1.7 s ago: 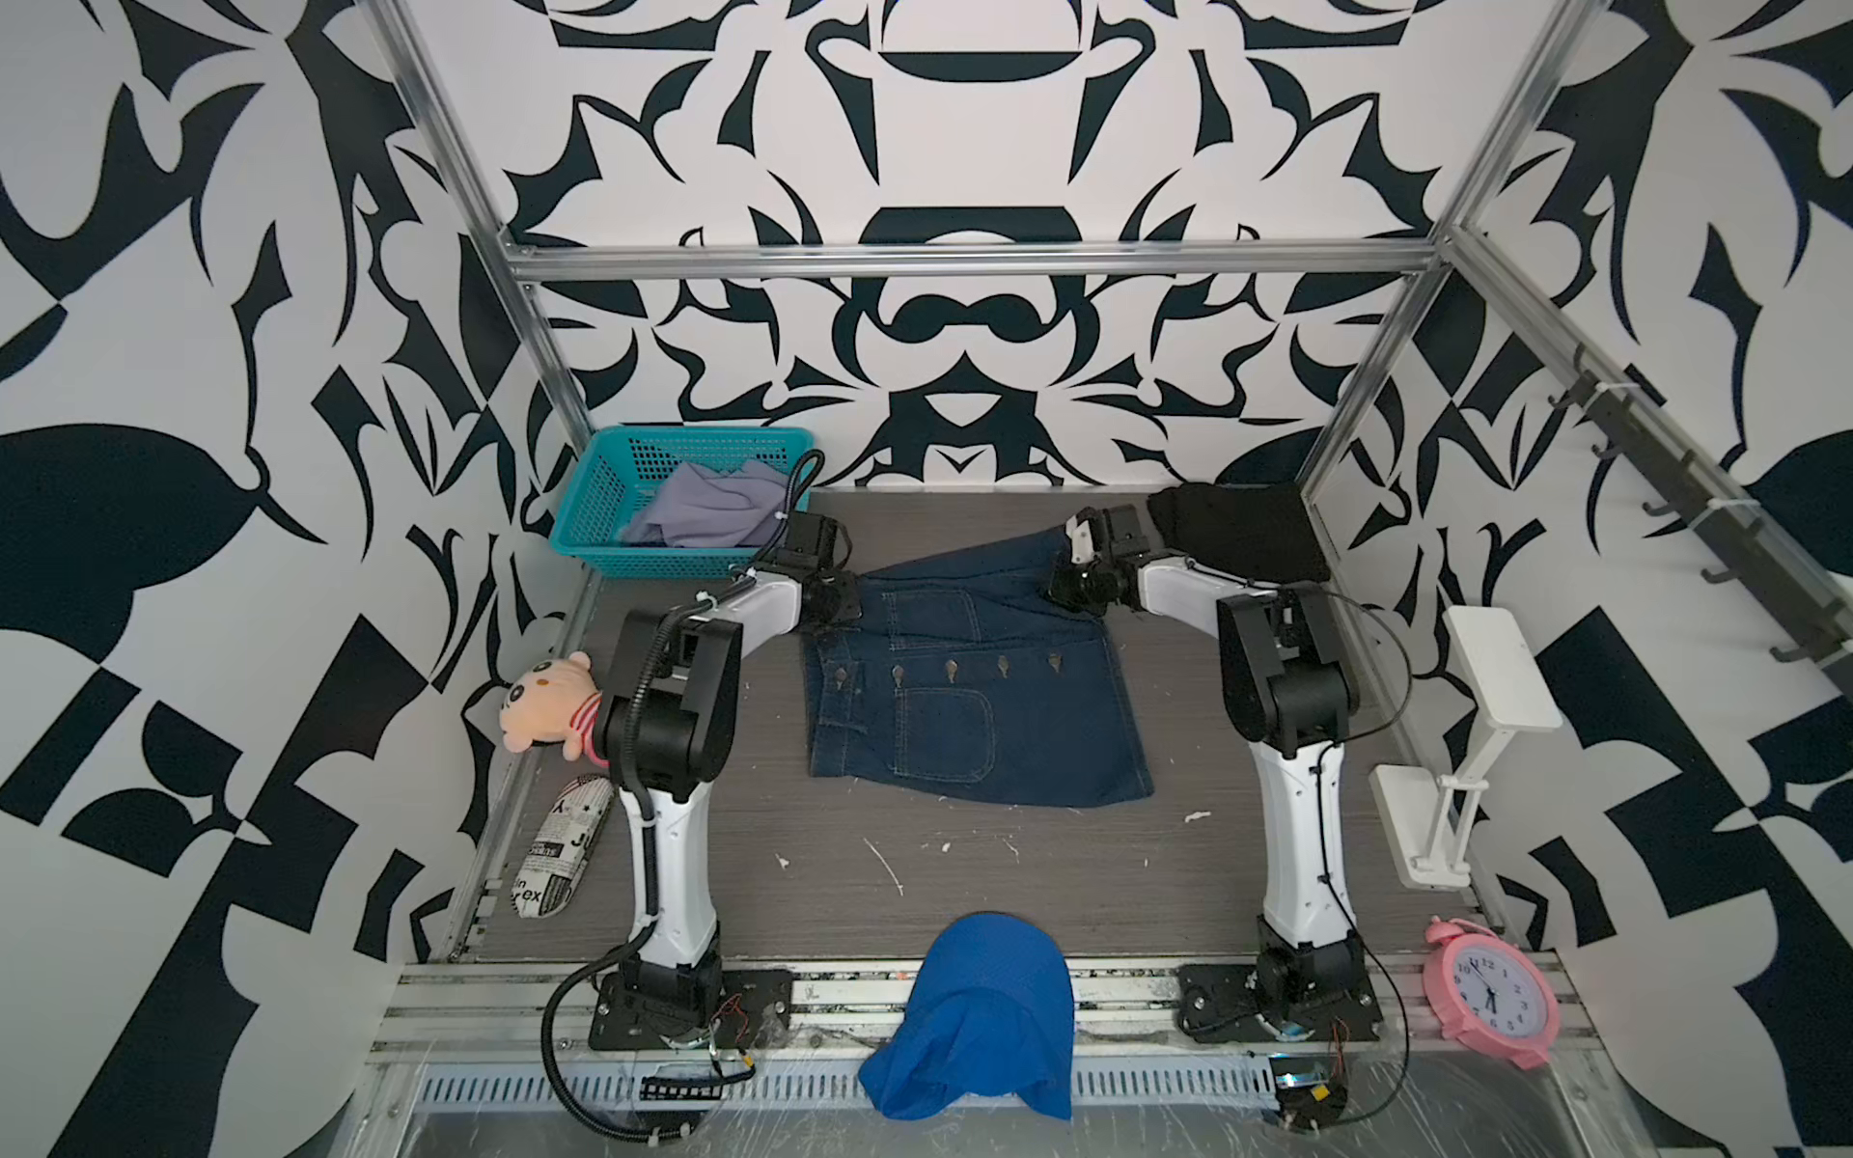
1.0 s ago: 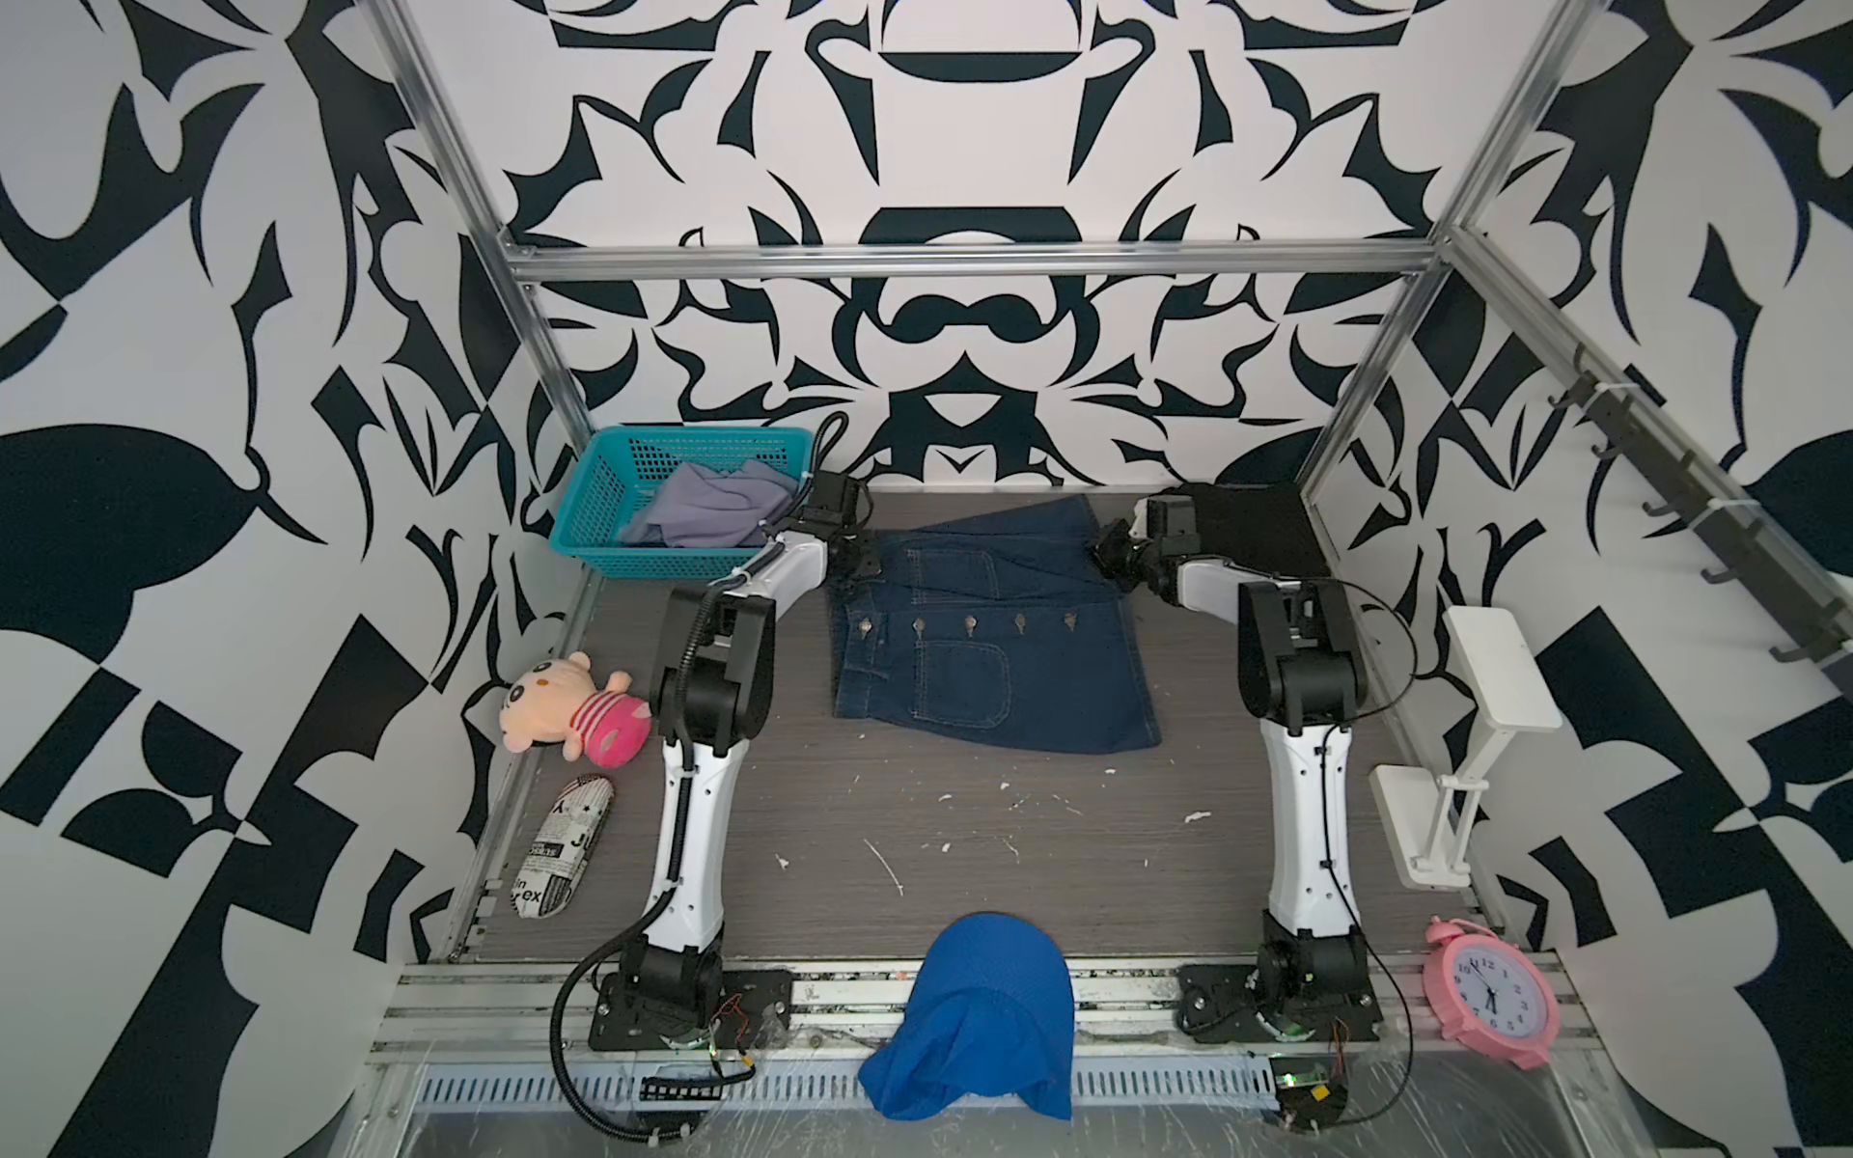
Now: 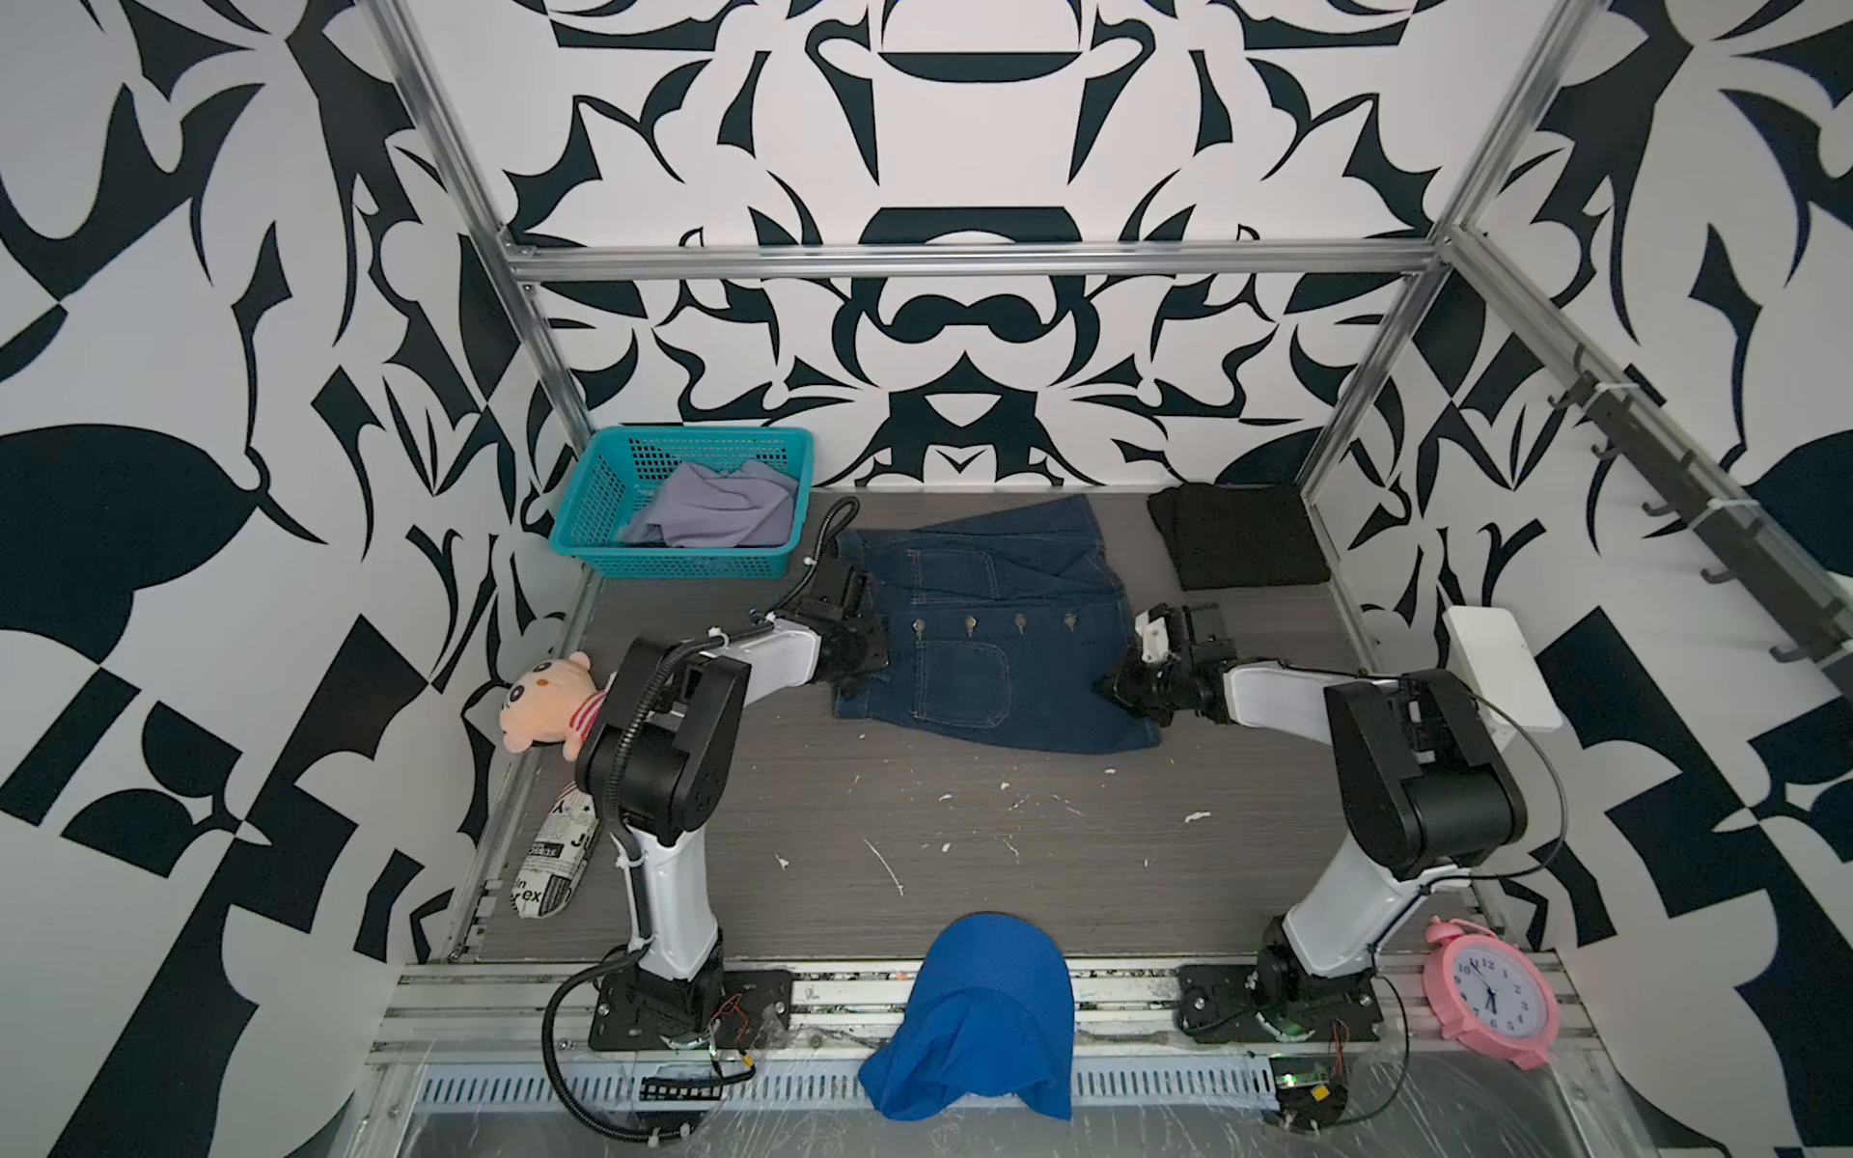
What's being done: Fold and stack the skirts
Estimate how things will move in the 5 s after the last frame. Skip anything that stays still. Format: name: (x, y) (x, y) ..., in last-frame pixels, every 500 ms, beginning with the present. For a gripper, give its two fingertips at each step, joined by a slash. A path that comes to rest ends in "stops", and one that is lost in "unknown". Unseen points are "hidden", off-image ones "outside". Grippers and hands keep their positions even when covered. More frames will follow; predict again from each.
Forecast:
blue denim skirt: (993, 631) (990, 636) (986, 640) (980, 640) (972, 642) (970, 643) (970, 643) (970, 643) (970, 643) (984, 676) (994, 690)
left gripper: (860, 680)/(880, 663) (851, 687)/(872, 670) (847, 711)/(865, 694) (845, 751)/(856, 736) (811, 730)/(825, 708) (823, 714)/(835, 692) (883, 622)/(900, 605) (900, 628)/(921, 614) (912, 628)/(929, 614) (914, 639)/(931, 626) (912, 666)/(927, 653)
right gripper: (1115, 701)/(1100, 683) (1111, 704)/(1099, 688) (1111, 714)/(1101, 700) (1107, 740)/(1097, 724) (1054, 777)/(1035, 756) (1022, 802)/(1000, 777) (993, 802)/(976, 782) (996, 802)/(982, 782) (987, 793)/(973, 773) (985, 787)/(971, 771) (990, 768)/(976, 754)

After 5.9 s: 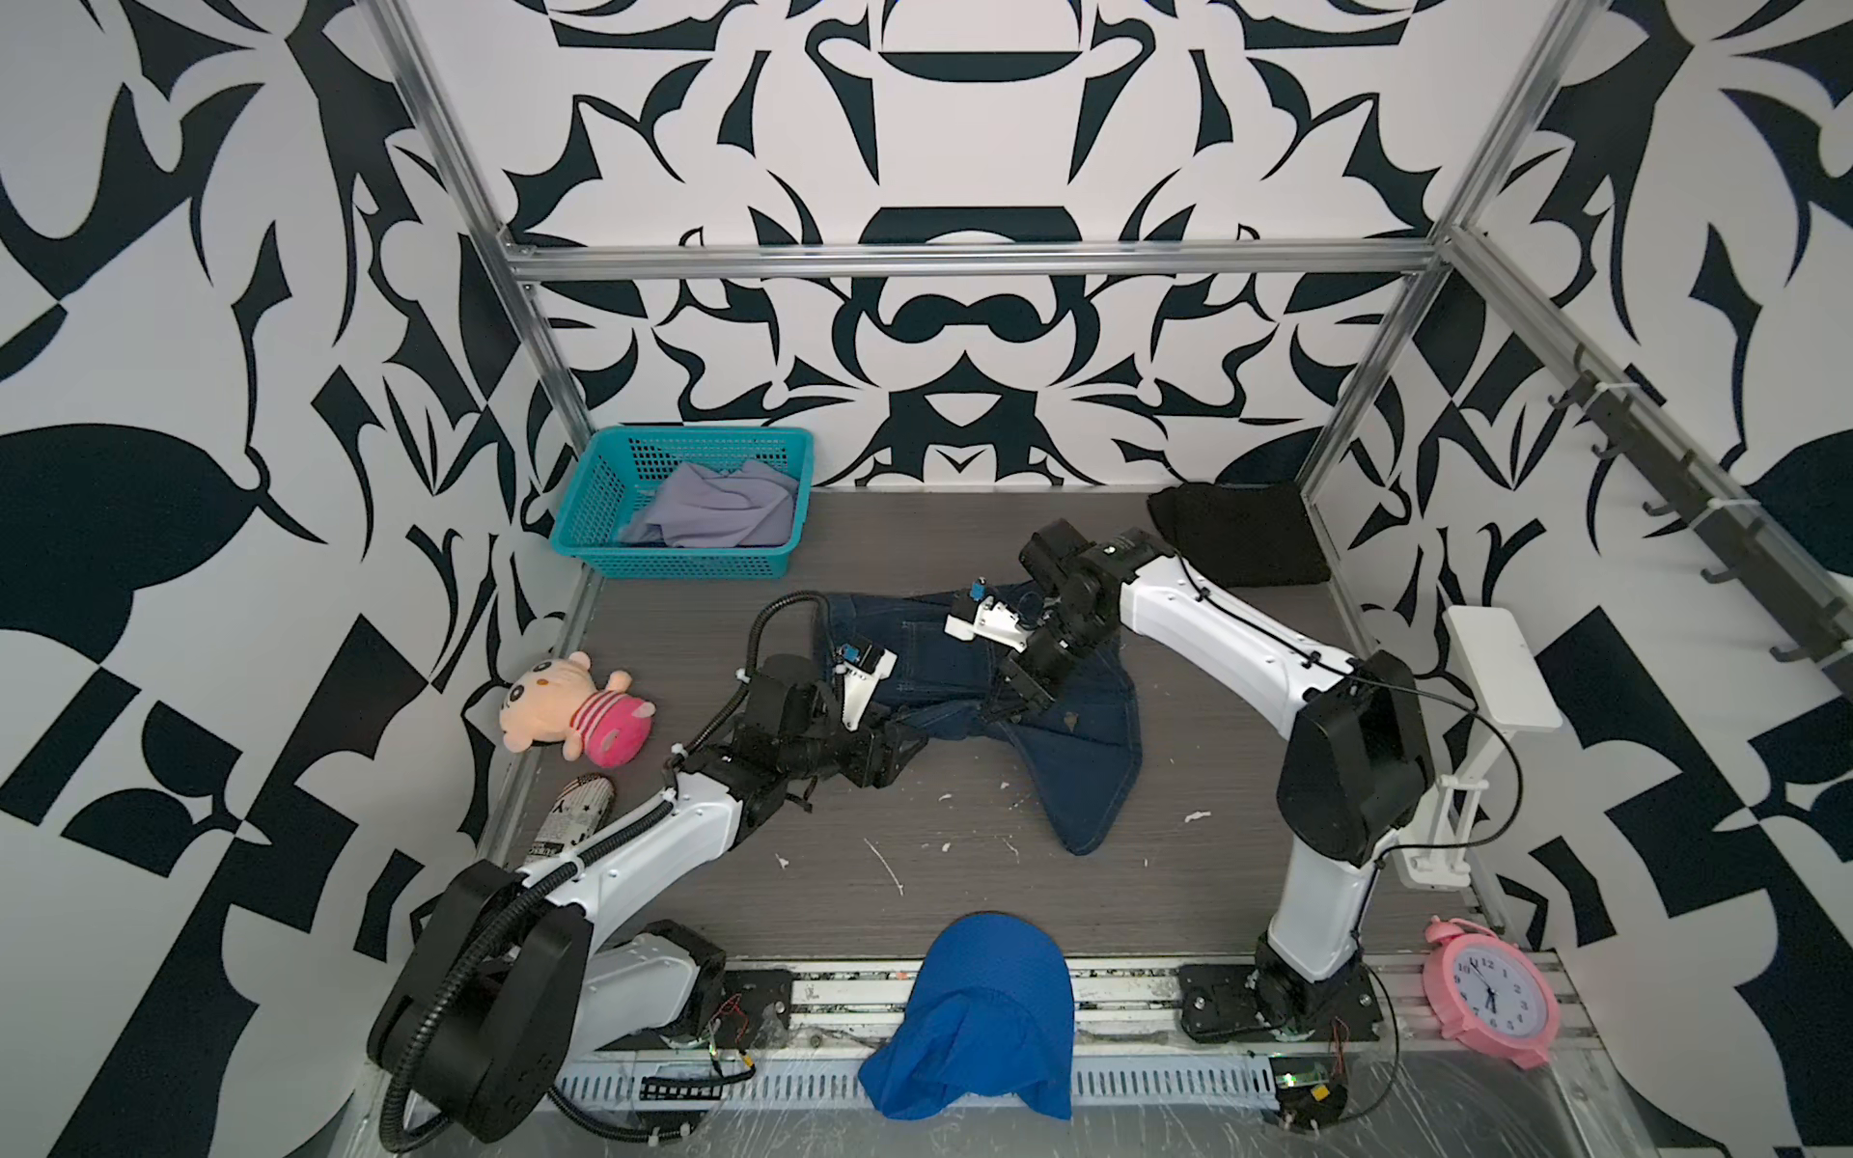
left gripper: (912, 753)/(921, 735) (886, 750)/(895, 732) (884, 739)/(891, 724) (873, 754)/(882, 737) (885, 772)/(897, 748) (895, 778)/(909, 750) (896, 767)/(911, 741) (898, 756)/(912, 733) (891, 753)/(905, 732) (885, 748)/(899, 728) (868, 736)/(883, 716)
right gripper: (1007, 712)/(996, 701) (1022, 695)/(1010, 683) (1026, 690)/(1014, 678) (1028, 686)/(1016, 675) (1028, 686)/(1016, 675) (1028, 686)/(1016, 675) (1028, 686)/(1016, 675) (1028, 686)/(1016, 675) (1064, 769)/(1050, 751) (1066, 861)/(1051, 839) (1071, 880)/(1057, 861)

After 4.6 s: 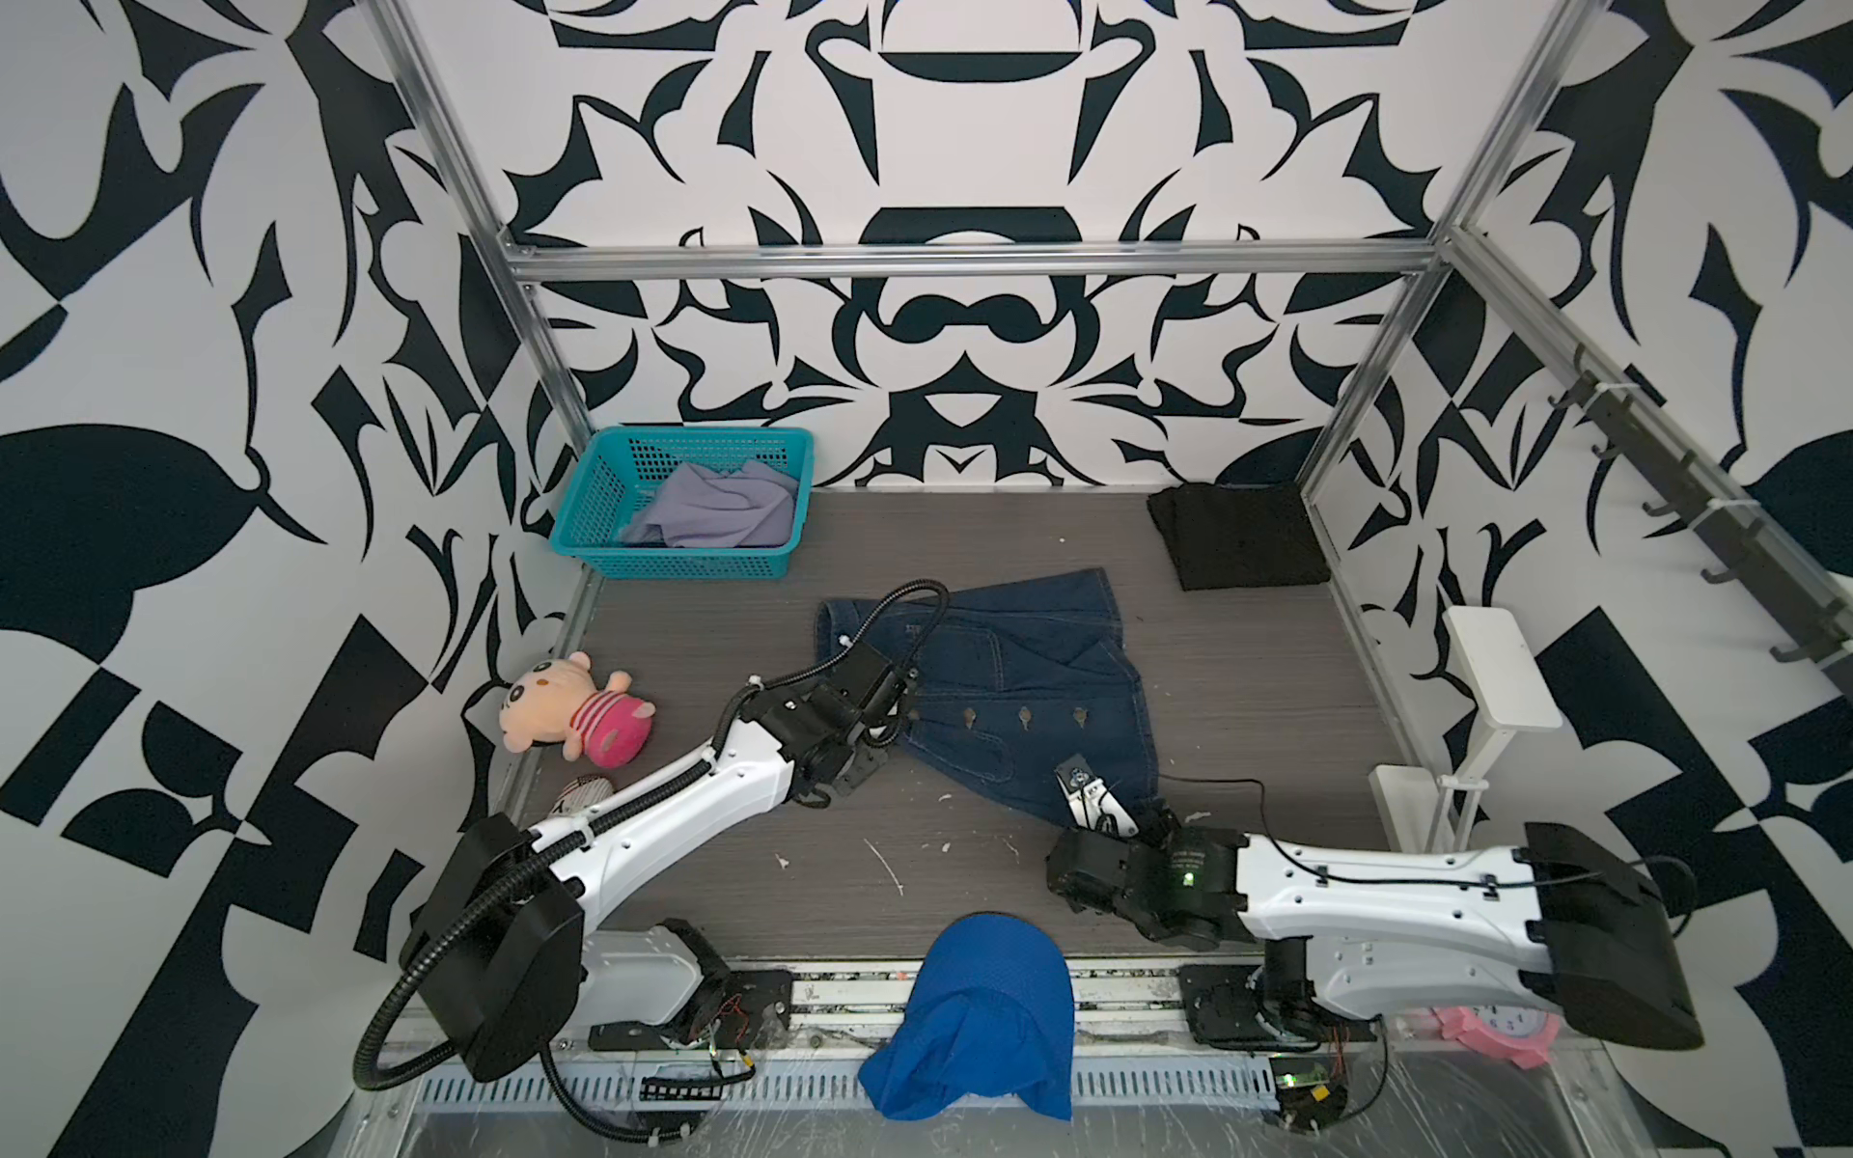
blue denim skirt: (1005, 686) (1002, 698) (990, 687) (978, 677) (976, 675) (973, 667) (963, 661) stops
left gripper: (883, 747)/(898, 727) (863, 732)/(877, 712) (854, 734)/(867, 715) (844, 735)/(856, 717) (829, 698)/(838, 683) (830, 663)/(838, 649) (832, 643)/(841, 631) (826, 635)/(837, 623) (823, 639)/(837, 629) (799, 614)/(821, 601) (797, 600)/(821, 588)
right gripper: (1063, 886)/(1048, 863) (1074, 877)/(1060, 860) (1098, 830)/(1086, 812) (1122, 782)/(1112, 765) (1117, 713)/(1108, 698) (1105, 671)/(1097, 659) (1103, 653)/(1094, 642) (1103, 636)/(1094, 625) (1101, 639)/(1092, 627) (1114, 603)/(1101, 587) (1123, 597)/(1111, 577)

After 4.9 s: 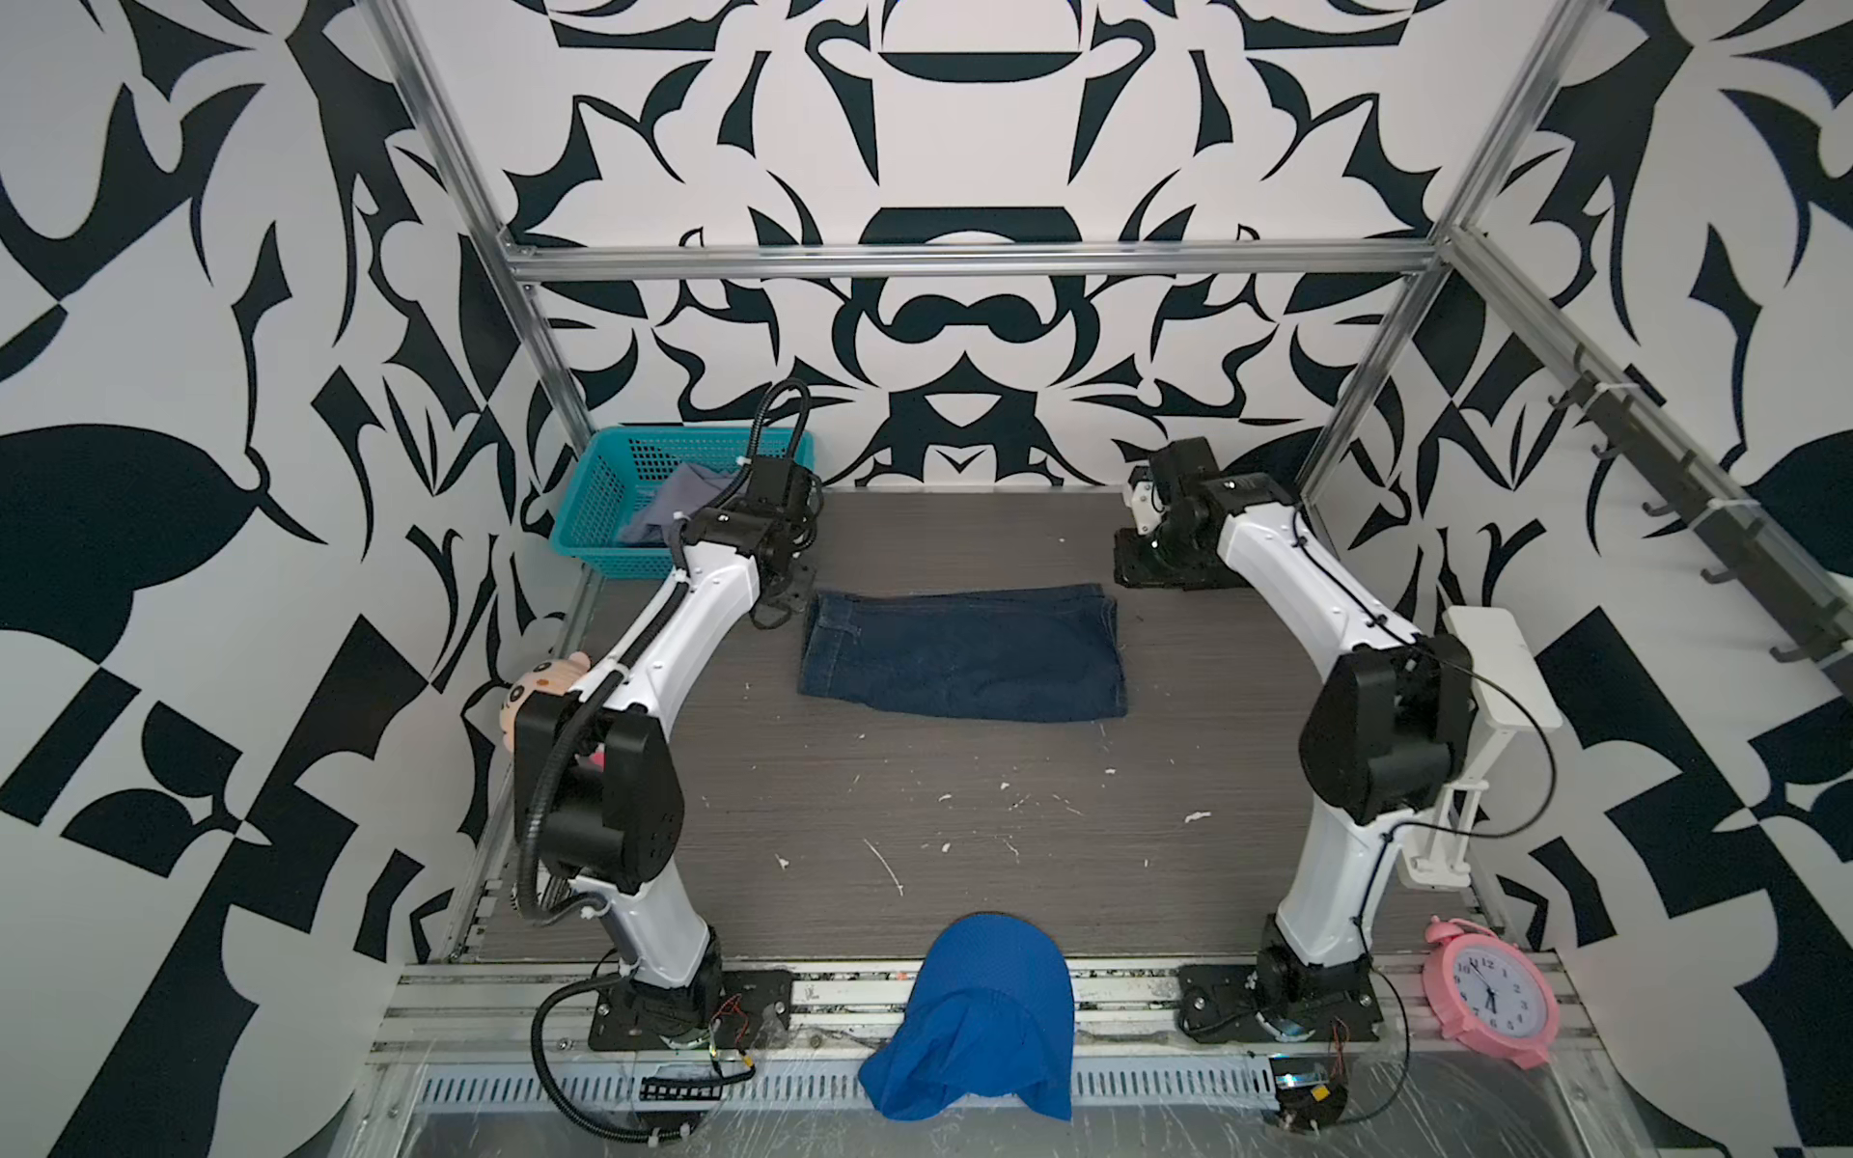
blue denim skirt: (967, 651) (967, 651) (967, 651) (967, 651) (967, 651) (967, 650) (965, 634) (968, 618) stops
left gripper: (788, 591)/(811, 579) (837, 637)/(860, 622) (802, 657)/(819, 640) (810, 603)/(826, 582) (824, 599)/(838, 578) (825, 600)/(834, 586) (820, 575)/(829, 563) (802, 580)/(811, 568) (788, 597)/(797, 586) stops
right gripper: (1126, 585)/(1115, 565) (1109, 646)/(1097, 628) (1118, 660)/(1106, 640) (1122, 608)/(1110, 588) (1120, 605)/(1108, 587) (1118, 609)/(1109, 594) (1125, 574)/(1116, 562) (1130, 546)/(1123, 535) (1138, 536)/(1131, 523) (1142, 534)/(1134, 520) (1120, 529)/(1113, 516)

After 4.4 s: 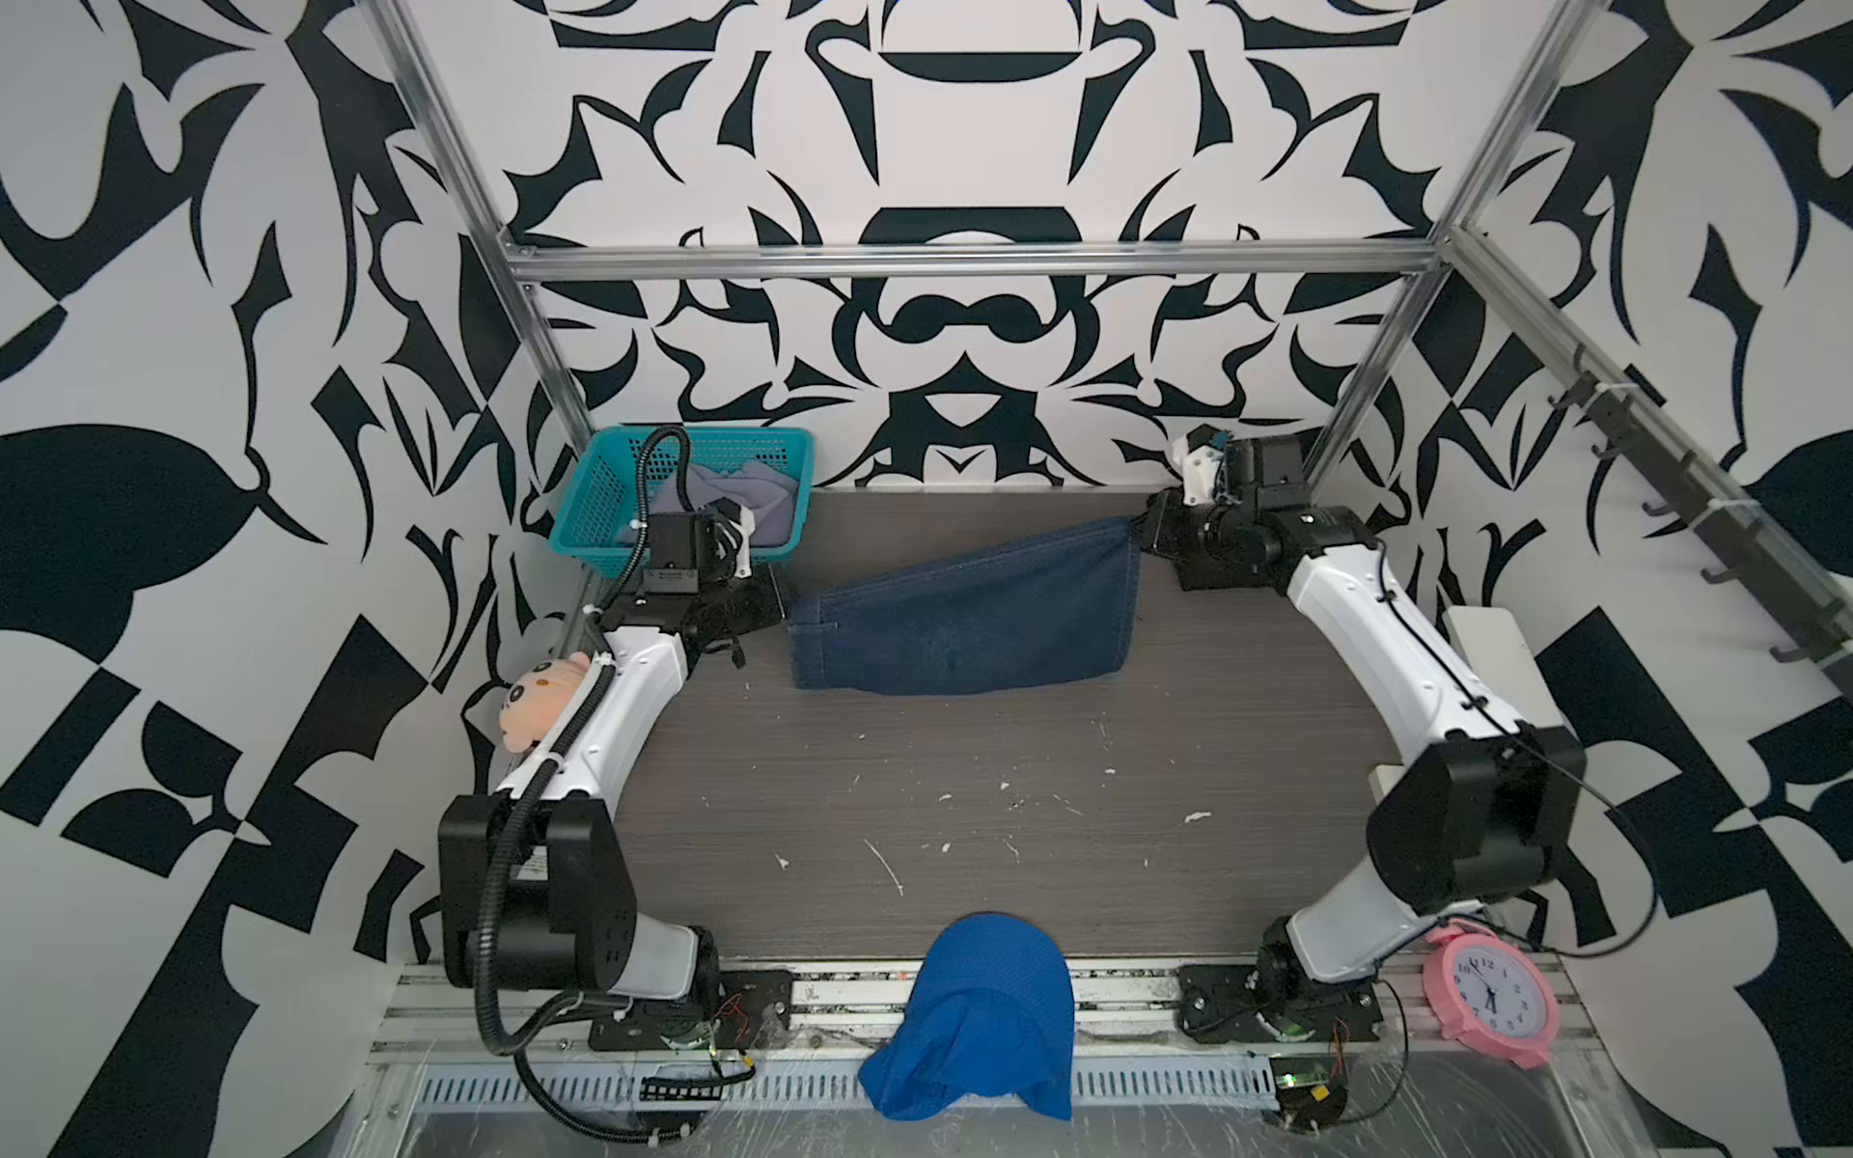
blue denim skirt: (976, 614) (967, 610) (958, 607) (954, 608) (958, 615) (961, 631) (965, 650) (969, 668) stops
left gripper: (782, 614)/(790, 602) (777, 605)/(786, 593) (773, 596)/(782, 584) (769, 583)/(778, 567) (768, 563)/(776, 538) (777, 595)/(787, 571) (790, 640)/(800, 618) (802, 686)/(814, 665) (823, 688)/(836, 668) (829, 689)/(843, 667) (808, 672)/(817, 646)
right gripper: (1147, 536)/(1138, 521) (1124, 530)/(1117, 517) (1102, 524)/(1096, 512) (1096, 517)/(1089, 502) (1114, 506)/(1106, 484) (1118, 559)/(1108, 536) (1118, 627)/(1107, 606) (1118, 696)/(1106, 675) (1104, 698)/(1091, 677) (1100, 682)/(1087, 662) (1096, 661)/(1082, 639)

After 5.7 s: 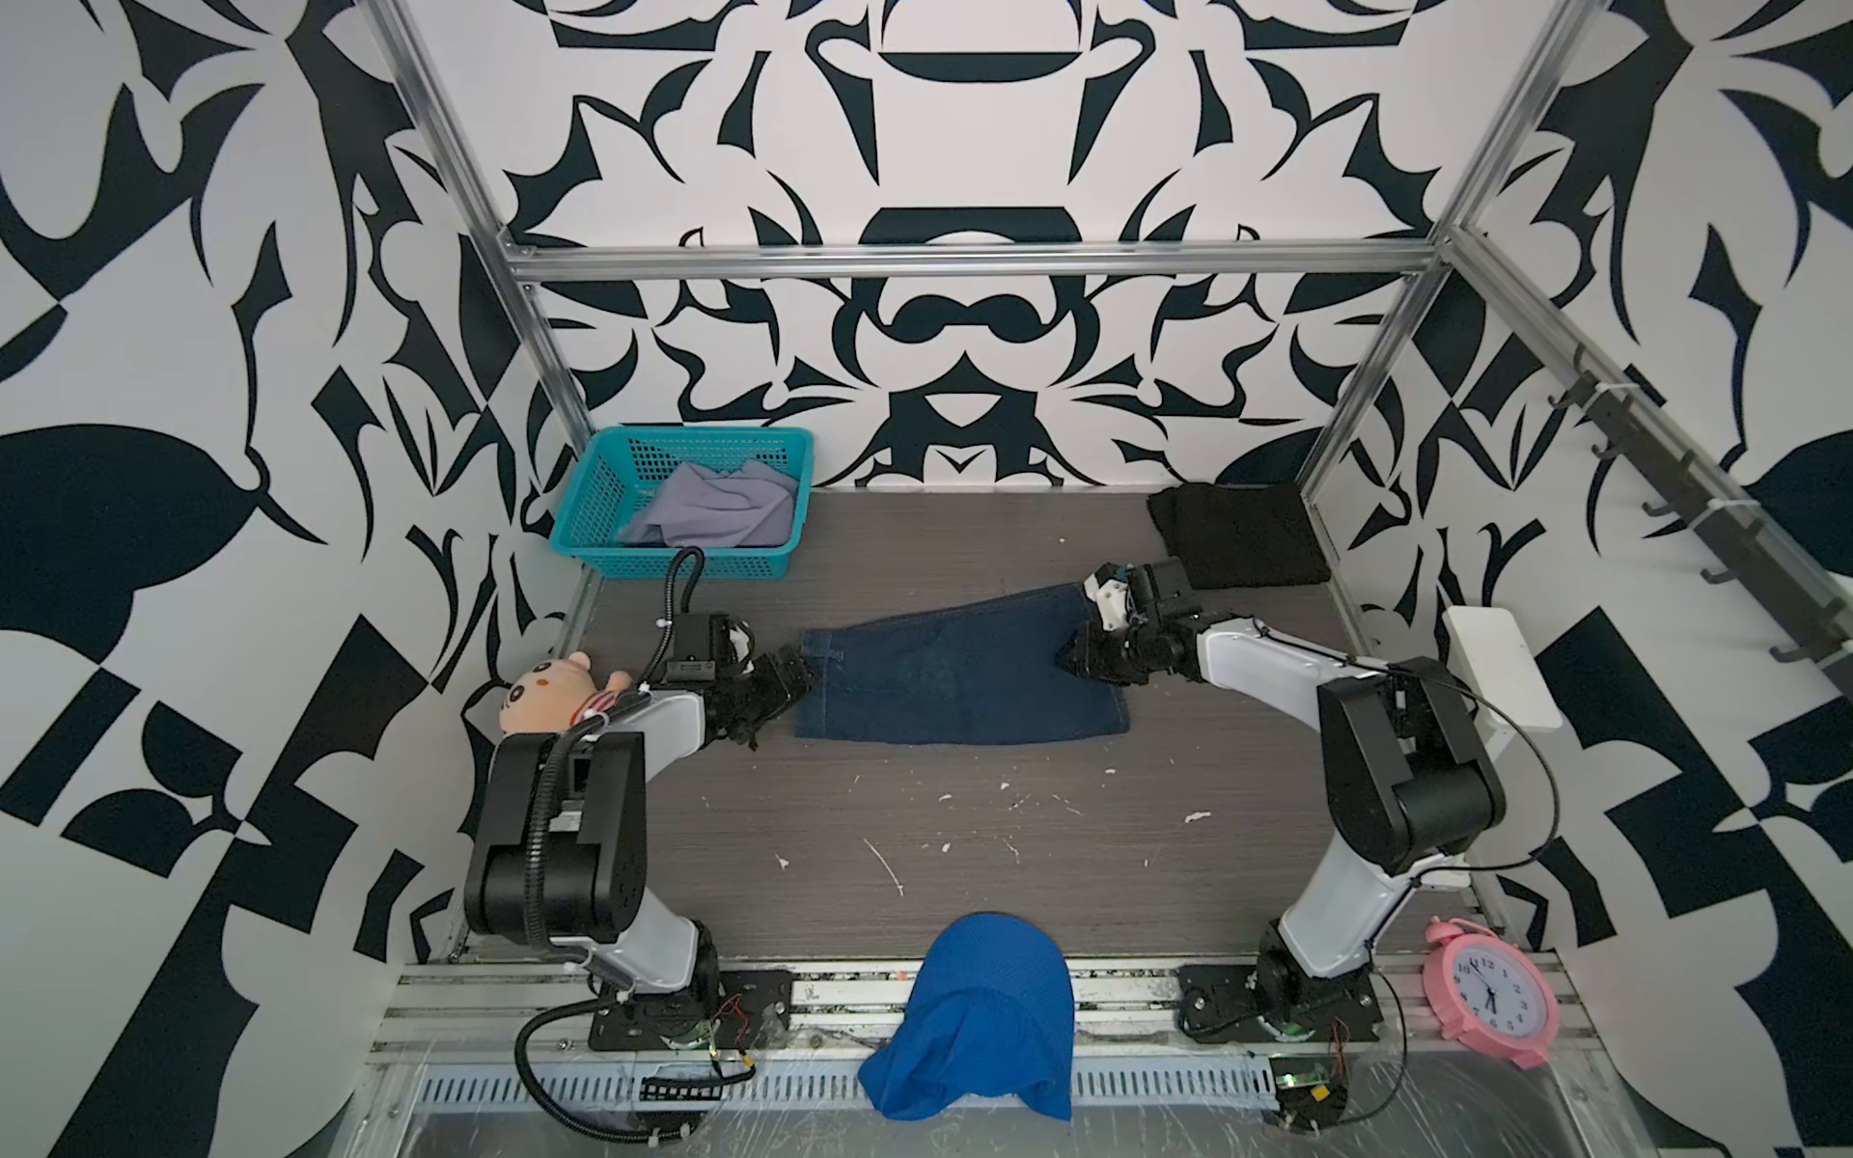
blue denim skirt: (970, 672) (975, 670) (963, 672) (908, 679) (909, 672) (933, 672) (953, 676) (952, 676) (928, 672) (935, 672) (944, 672)
left gripper: (796, 692)/(805, 663) (809, 696)/(814, 674) (799, 699)/(805, 685) (767, 676)/(774, 662) (807, 633)/(816, 620) (884, 621)/(896, 612) (947, 641)/(961, 632) (937, 645)/(951, 636) (861, 638)/(873, 627) (903, 640)/(917, 632) (934, 640)/(948, 633)
right gripper: (1071, 675)/(1057, 657) (1068, 678)/(1053, 663) (1064, 679)/(1049, 665) (1007, 668)/(996, 654) stops

